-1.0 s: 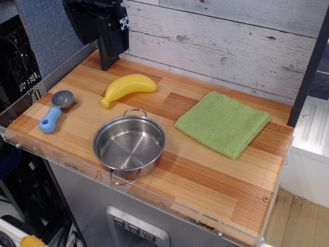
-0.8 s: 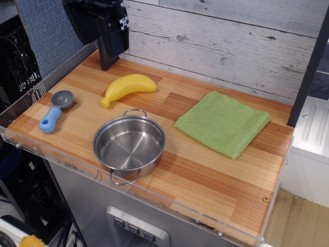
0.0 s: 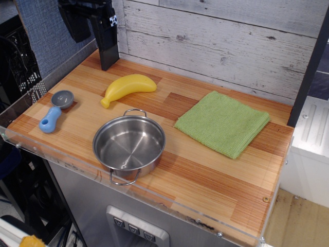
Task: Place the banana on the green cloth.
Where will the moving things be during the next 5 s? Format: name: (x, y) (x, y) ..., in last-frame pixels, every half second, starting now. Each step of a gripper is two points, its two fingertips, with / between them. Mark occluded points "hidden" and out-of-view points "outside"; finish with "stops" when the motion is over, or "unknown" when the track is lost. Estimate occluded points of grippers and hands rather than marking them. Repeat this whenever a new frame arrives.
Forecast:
yellow toy banana: (127, 86) (128, 87) (129, 87) (130, 81) (122, 60) (159, 69) (215, 111) (218, 99) (220, 118) stops
black robot gripper: (81, 41)/(107, 49) (94, 61)/(115, 72) (112, 83)/(130, 94) (114, 82)/(131, 94) (103, 64)/(125, 74) (139, 75)/(163, 85) (194, 114)/(217, 128) (199, 100)/(222, 112) (203, 108)/(228, 119) (194, 78)/(227, 91) (152, 31)/(189, 46)

